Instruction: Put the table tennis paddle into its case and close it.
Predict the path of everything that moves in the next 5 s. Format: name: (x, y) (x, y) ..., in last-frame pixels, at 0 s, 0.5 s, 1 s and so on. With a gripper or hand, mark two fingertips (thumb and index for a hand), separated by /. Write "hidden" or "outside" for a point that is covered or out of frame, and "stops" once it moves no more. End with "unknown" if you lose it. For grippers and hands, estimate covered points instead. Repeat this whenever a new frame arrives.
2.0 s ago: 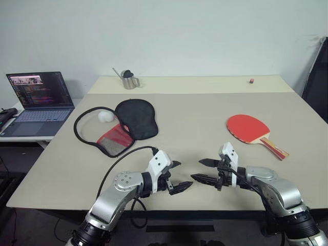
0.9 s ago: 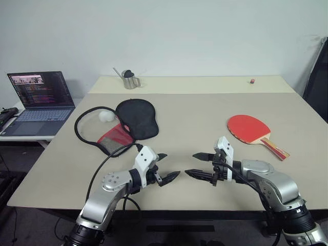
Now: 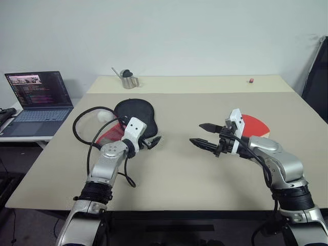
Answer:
red and black paddle case: (118, 127) (118, 127) (117, 127) (114, 127) (117, 128) (118, 128) (118, 128) (118, 127) (115, 126) (140, 133) (164, 143)
white zipper charm: (106, 116) (106, 116) (106, 116) (104, 117) (104, 116) (105, 116) (105, 116) (105, 116) (105, 116) (122, 118) (140, 123)
left gripper: (146, 126)/(161, 136) (141, 129)/(158, 140) (141, 129)/(155, 138) (146, 135)/(149, 137) (169, 141)/(174, 143) (145, 128)/(163, 138) (132, 130)/(150, 141) (133, 130)/(146, 140) (135, 131)/(140, 136) (158, 146)/(161, 150) (180, 160)/(185, 166)
right gripper: (199, 125)/(189, 139) (199, 127)/(189, 140) (200, 126)/(190, 140) (203, 125)/(193, 138) (213, 122)/(202, 135) (215, 122)/(204, 135) (214, 123)/(203, 136) (214, 123)/(203, 136) (215, 125)/(204, 137) (219, 125)/(208, 139) (223, 127)/(212, 140)

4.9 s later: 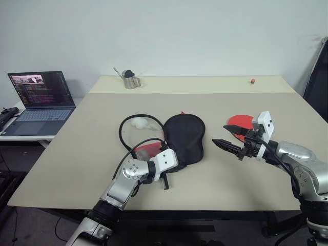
red and black paddle case: (163, 142) (166, 145) (164, 145) (163, 145) (161, 145) (169, 142) (176, 140) (183, 138) (184, 141) (186, 141) (188, 142)
white zipper charm: (139, 122) (140, 124) (139, 124) (138, 124) (136, 124) (143, 123) (150, 122) (156, 122) (156, 123) stops
left gripper: (180, 160)/(184, 165) (177, 157)/(189, 171) (163, 146)/(173, 158) (149, 136)/(158, 146) (137, 128)/(147, 135) (147, 131)/(156, 140) (157, 134)/(165, 144) (167, 137)/(172, 149) stops
right gripper: (223, 127)/(212, 139) (223, 128)/(212, 141) (213, 132)/(204, 141) (202, 136)/(197, 141) (190, 139)/(189, 141) (197, 138)/(196, 140) (204, 138)/(203, 140) (211, 138)/(210, 140) (209, 141)/(207, 143) (217, 138)/(214, 141) (246, 129)/(232, 135)

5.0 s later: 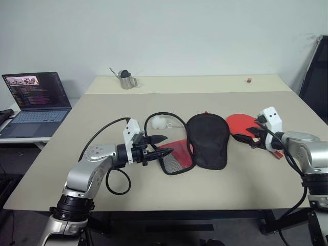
red and black paddle case: (188, 142) (188, 142) (185, 142) (184, 142) stops
red table tennis paddle: (251, 132) (251, 132) (248, 132) (246, 129) (248, 118) (236, 111) (207, 125) (201, 130) (201, 132) stops
left gripper: (168, 138)/(174, 149) (182, 134)/(185, 149) (186, 133)/(189, 149) (187, 134)/(191, 150) (180, 134)/(185, 149) (169, 137)/(174, 151) (161, 138)/(167, 151) (160, 138)/(166, 152) (160, 138)/(166, 151) (158, 137)/(165, 150) (145, 136)/(154, 146)
right gripper: (246, 129)/(232, 135) (270, 135)/(255, 140) (265, 138)/(253, 143) (260, 139)/(253, 142) (260, 129)/(254, 132) (246, 124)/(240, 126) (214, 139)/(208, 141) (208, 143)/(202, 145) (209, 141)/(198, 143) (208, 131)/(192, 138) (221, 119)/(209, 133)

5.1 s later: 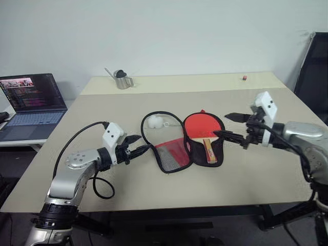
red and black paddle case: (183, 140) (186, 140) (186, 139) (204, 132) (207, 137) (207, 137) (205, 137) (200, 136) (190, 141) (179, 154) (178, 166)
red table tennis paddle: (203, 133) (206, 133) (205, 133) (206, 133) (206, 133) (206, 133) (204, 133) (199, 133) (189, 137) (178, 149) (178, 160)
left gripper: (141, 136)/(151, 146) (135, 146)/(143, 154) (153, 139)/(160, 147) (192, 117)/(198, 129) (191, 124)/(198, 135) (168, 123)/(174, 134) (160, 120)/(167, 132) (159, 120)/(165, 132) (152, 135)/(158, 147) (147, 157)/(149, 170) (149, 163)/(151, 177)
right gripper: (224, 116)/(213, 132) (224, 119)/(215, 135) (226, 117)/(216, 134) (248, 110)/(235, 126) (249, 112)/(235, 125) (237, 130)/(222, 137) (226, 139)/(214, 143) (213, 141)/(208, 143) (199, 146)/(196, 148) (187, 158)/(185, 161) (186, 171)/(184, 174)

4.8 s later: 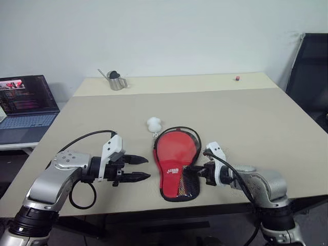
red and black paddle case: (178, 163) (179, 170) (179, 170) (179, 170) (179, 171) (179, 170) (179, 170) (179, 170) (182, 170) stops
red table tennis paddle: (177, 158) (178, 164) (179, 164) (179, 164) (179, 164) (179, 164) (178, 164) (178, 164) (181, 165) stops
white zipper charm: (154, 125) (155, 129) (155, 129) (156, 129) (156, 129) (155, 129) (154, 129) (156, 128) (166, 125) (178, 125) (190, 125)
left gripper: (149, 161)/(151, 175) (151, 165)/(153, 179) (149, 157)/(153, 170) (147, 149)/(153, 160) (144, 141)/(152, 150) (148, 131)/(159, 139) (152, 125)/(165, 132) (155, 129)/(161, 131) (165, 126)/(169, 128) (177, 125)/(180, 128) (189, 124)/(192, 127)
right gripper: (186, 168)/(183, 171) (187, 176)/(185, 179) (185, 164)/(179, 171) (184, 151)/(174, 163) (179, 149)/(167, 163) (177, 150)/(164, 163) (176, 151)/(162, 164) (177, 151)/(163, 163) (181, 153)/(169, 162) (183, 159)/(170, 168) (184, 165)/(171, 174)

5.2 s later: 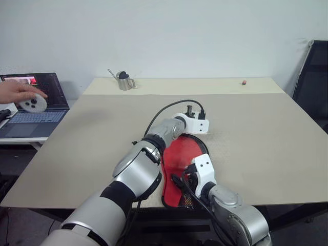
white zipper charm: (195, 125) (193, 131) (184, 127) (189, 130) (192, 130) (189, 130) (189, 130) (188, 129) (187, 129) (196, 125) (220, 138)
white handheld controller: (31, 102) (11, 113) hidden hidden hidden hidden hidden hidden hidden hidden hidden
left gripper: (194, 124)/(197, 127) (192, 129)/(195, 133) (184, 119)/(188, 131) (161, 121)/(171, 137) (167, 140)/(174, 160) (174, 148)/(181, 168) (174, 148)/(181, 168) (174, 147)/(181, 167) (174, 145)/(181, 165) (176, 146)/(183, 165) (180, 147)/(187, 165)
right gripper: (185, 167)/(172, 176) (182, 168)/(169, 177) (180, 163)/(168, 174) (196, 163)/(181, 172) (206, 140)/(194, 151) (207, 122)/(194, 131) (194, 120)/(182, 127) (191, 123)/(183, 128) (188, 126)/(184, 129) (198, 123)/(195, 127) (223, 135)/(220, 139)
human hand: (35, 96)/(47, 96) (14, 105)/(31, 106) outside outside outside outside outside outside outside outside outside

